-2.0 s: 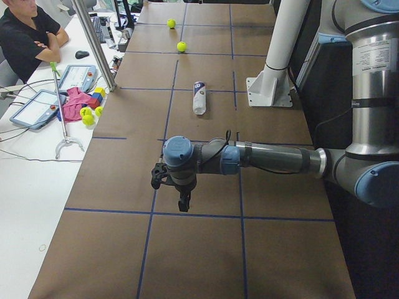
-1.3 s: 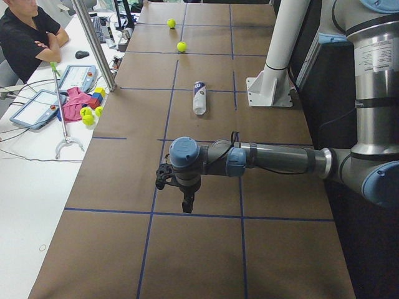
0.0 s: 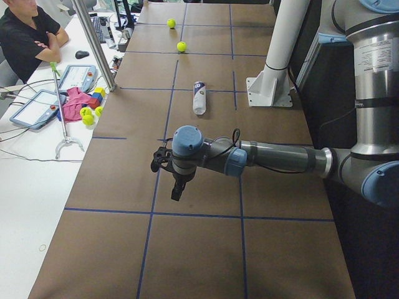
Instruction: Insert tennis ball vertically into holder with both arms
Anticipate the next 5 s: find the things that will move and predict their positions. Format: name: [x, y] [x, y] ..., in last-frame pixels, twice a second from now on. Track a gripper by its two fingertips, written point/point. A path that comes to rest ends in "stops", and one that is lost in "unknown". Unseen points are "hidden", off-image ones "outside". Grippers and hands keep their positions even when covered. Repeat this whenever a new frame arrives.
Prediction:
robot's left gripper: [178, 196]/[186, 176] [166, 156]/[180, 143] [169, 113]/[184, 104] [180, 91]/[195, 86] [190, 80]/[205, 76] [191, 78]/[205, 78] [189, 78]/[203, 79] [190, 81]/[204, 84] [194, 83]/[208, 86] stops

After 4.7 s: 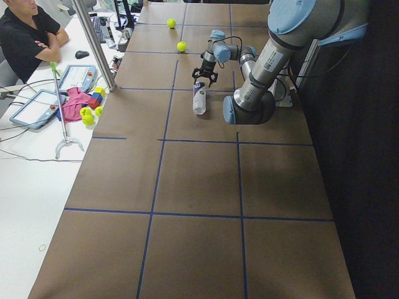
clear tennis ball can: [199, 98] [199, 98] [199, 98] [199, 98] [199, 98] [199, 96] [199, 93] [198, 77] [198, 66] [199, 57] [196, 63]
robot's left gripper: [195, 85]/[208, 88] [193, 86]/[205, 89] [192, 88]/[204, 91] [192, 89]/[204, 92] [192, 90]/[204, 93] [193, 92]/[203, 95] [193, 86]/[203, 89] [191, 65]/[201, 68] [191, 49]/[201, 48] [192, 43]/[202, 41] [190, 54]/[201, 52]
robot's right gripper: [210, 4]/[206, 1] [210, 4]/[207, 1] [210, 4]/[207, 1] [210, 4]/[207, 1] [211, 4]/[207, 2] [211, 4]/[207, 2] [211, 4]/[207, 1] [209, 3]/[205, 0] [206, 1]/outside outside [197, 2]/outside

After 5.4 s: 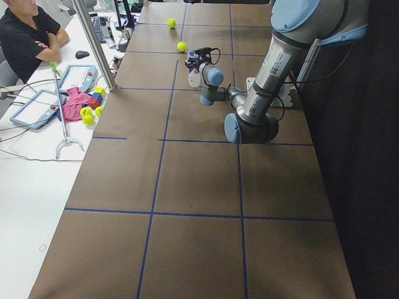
yellow tennis ball: [181, 47] [181, 47] [181, 47] [181, 47] [181, 47] [181, 45] [180, 44] [181, 44] [184, 45] [192, 46] [196, 51]
robot's left gripper: [188, 60]/[199, 58] [188, 63]/[199, 61] [189, 64]/[200, 62] [189, 64]/[200, 62] [189, 64]/[200, 62] [189, 64]/[200, 62] [189, 64]/[200, 62] [189, 65]/[200, 62] stops
robot's right gripper: [193, 6]/[191, 2] [188, 17]/[187, 12] [186, 30]/[185, 24] [183, 40]/[183, 33] [182, 48]/[182, 41] [183, 52]/[183, 45] [182, 52]/[182, 46] [180, 47]/[181, 43] [185, 50]/[188, 47] [194, 50]/[196, 48] [196, 55]/[199, 52]

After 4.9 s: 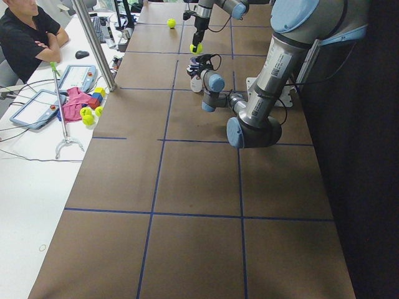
yellow tennis ball: [196, 48] [196, 62] [196, 76] [196, 86] stops
robot's right gripper: [196, 54]/[199, 51] [197, 57]/[200, 54] [196, 59]/[200, 54] [195, 56]/[200, 52] [188, 46]/[192, 39] [180, 30]/[181, 22] [174, 22]/[174, 14] [175, 22]/[175, 15] [175, 25]/[173, 18] stops

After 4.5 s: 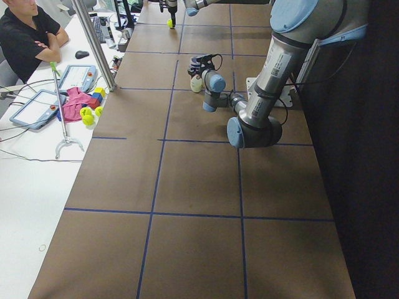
yellow tennis ball: [171, 23] [170, 23] [169, 22] [169, 23] [171, 26] [181, 35] [193, 44] [195, 51] [196, 58] [197, 66] [197, 75]
robot's right gripper: [175, 28]/[173, 20] [174, 28]/[172, 20] [174, 28]/[172, 21] [169, 26]/[168, 21] [171, 30]/[173, 25] [187, 39]/[191, 36] [194, 48]/[198, 45] [196, 53]/[200, 50] [198, 56]/[201, 52] [196, 57]/[201, 52] [192, 38]/[198, 34]

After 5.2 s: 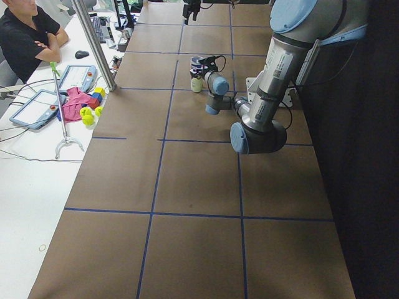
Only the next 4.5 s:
robot's left gripper: [193, 69]/[207, 65] [197, 68]/[211, 64] [193, 73]/[208, 69] [167, 102]/[181, 96] [148, 139]/[160, 129] [140, 173]/[152, 158] [157, 197]/[165, 177] [177, 203]/[182, 182] [183, 205]/[187, 184] [185, 207]/[189, 186]
robot's right gripper: [189, 27]/[195, 23] [185, 16]/[189, 10] [186, 8]/[186, 1] [183, 9]/[182, 3] [187, 14]/[185, 8] [191, 13]/[189, 8] [193, 13]/[191, 9] stops

